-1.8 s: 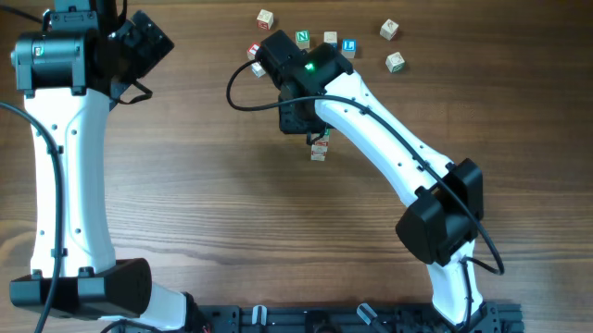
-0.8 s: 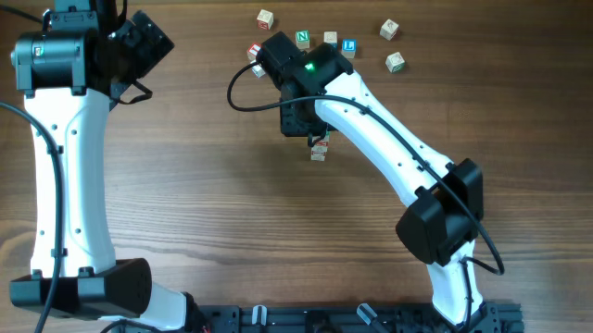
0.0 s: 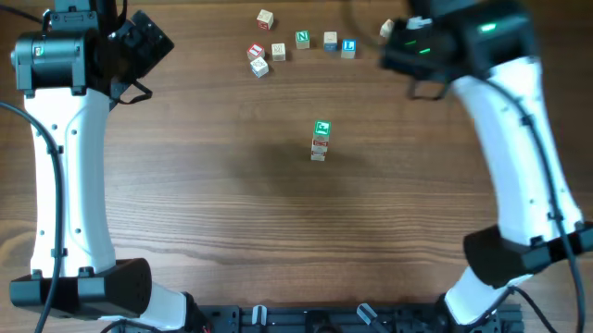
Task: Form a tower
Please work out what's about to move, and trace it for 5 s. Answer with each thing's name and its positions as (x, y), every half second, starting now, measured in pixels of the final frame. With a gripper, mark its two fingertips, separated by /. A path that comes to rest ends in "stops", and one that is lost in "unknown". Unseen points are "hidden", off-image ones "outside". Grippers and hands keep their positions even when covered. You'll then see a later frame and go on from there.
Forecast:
robot's right gripper: (404, 58)/(405, 58) (421, 85)/(441, 92) (455, 100)/(459, 101) (366, 131)/(366, 131) (341, 150)/(341, 150) (340, 153)/(340, 153) (336, 151)/(336, 151) (333, 152)/(333, 152) (331, 152)/(331, 153) (330, 150)/(330, 150) (339, 147)/(339, 148)

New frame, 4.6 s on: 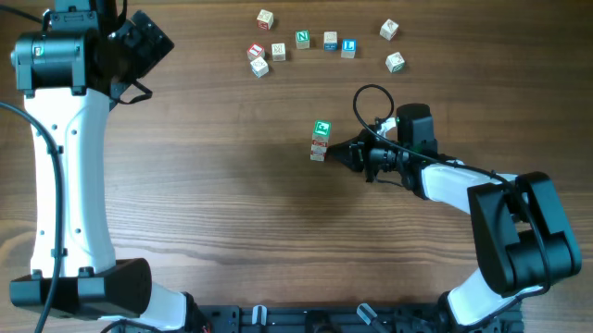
robot's left gripper: (117, 83)/(158, 44) (117, 83)/(158, 44) (117, 83)/(158, 44) (117, 83)/(158, 44) (117, 83)/(158, 44) (117, 83)/(158, 44) (164, 77)/(213, 46) (128, 87)/(183, 64) (142, 176)/(187, 167) (132, 185)/(178, 172) (132, 185)/(178, 172)
robot's right gripper: (330, 151)/(330, 151) (352, 141)/(352, 141) (428, 174)/(477, 156) (447, 164)/(507, 155) (425, 170)/(473, 166) stops

